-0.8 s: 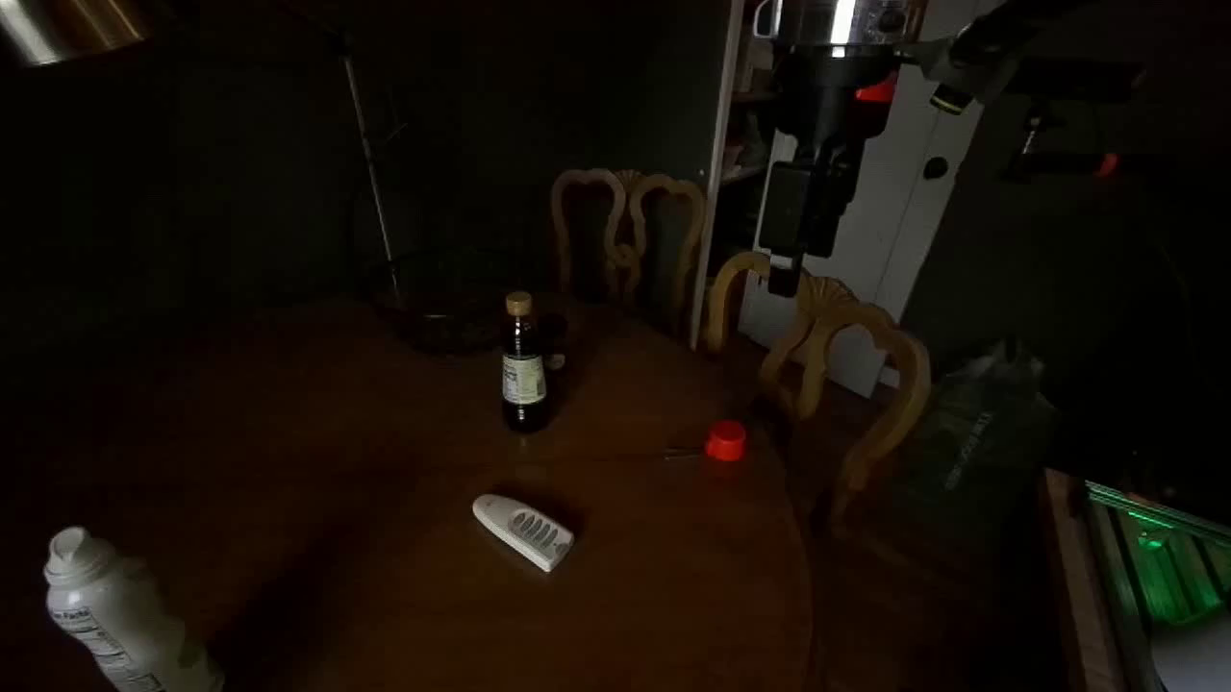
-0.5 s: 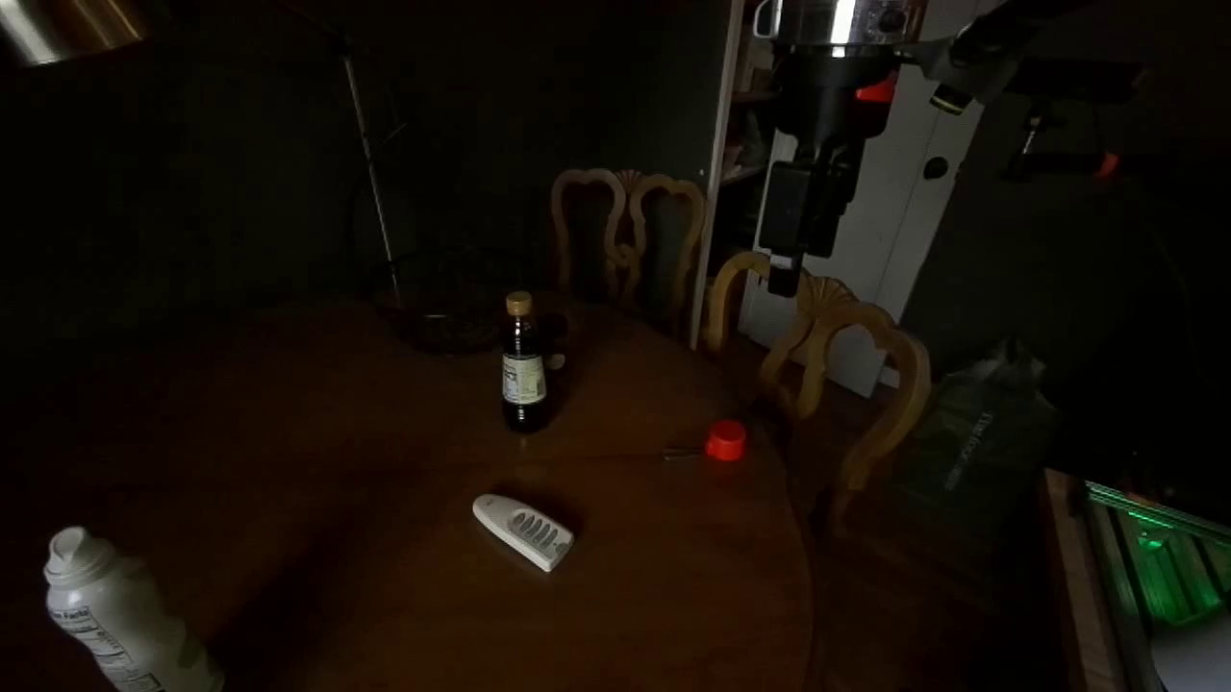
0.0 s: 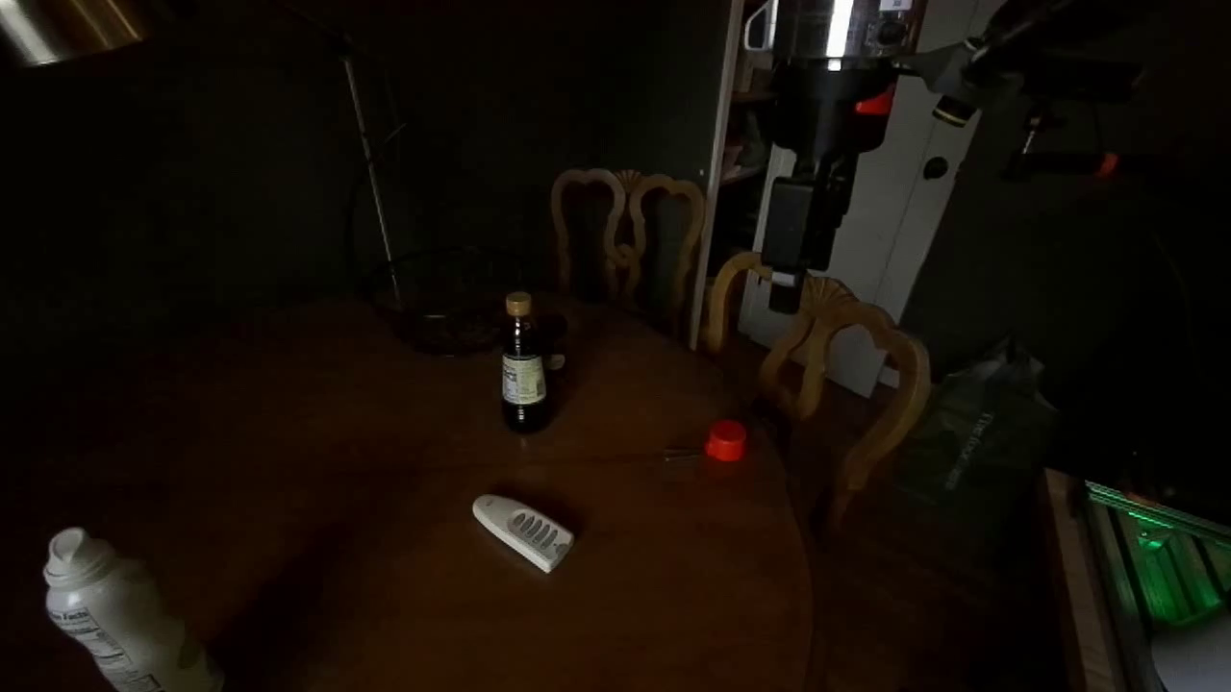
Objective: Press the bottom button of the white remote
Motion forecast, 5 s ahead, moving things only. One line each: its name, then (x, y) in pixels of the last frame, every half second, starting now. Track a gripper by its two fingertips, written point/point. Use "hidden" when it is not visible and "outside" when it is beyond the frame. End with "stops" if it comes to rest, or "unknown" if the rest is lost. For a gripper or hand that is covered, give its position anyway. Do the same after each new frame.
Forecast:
gripper: (813, 268)/(784, 309) (774, 428)/(772, 492) (694, 512)/(692, 531) (605, 511)/(605, 512) (583, 512)/(582, 513) (573, 508)/(573, 508) (567, 525)/(567, 525) (550, 525)/(550, 526) (543, 523)/(543, 523) stops

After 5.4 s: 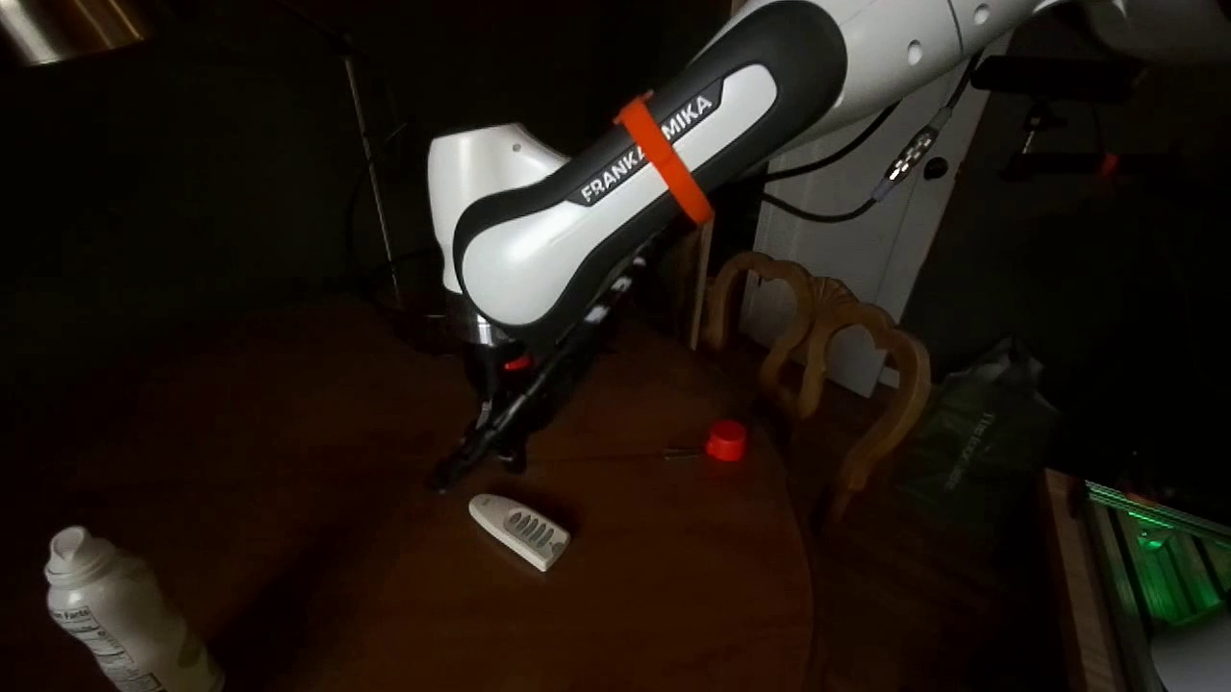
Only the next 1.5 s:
gripper: (518, 469)/(517, 470) (547, 390)/(524, 413) (629, 310)/(603, 340) (692, 282)/(683, 306)

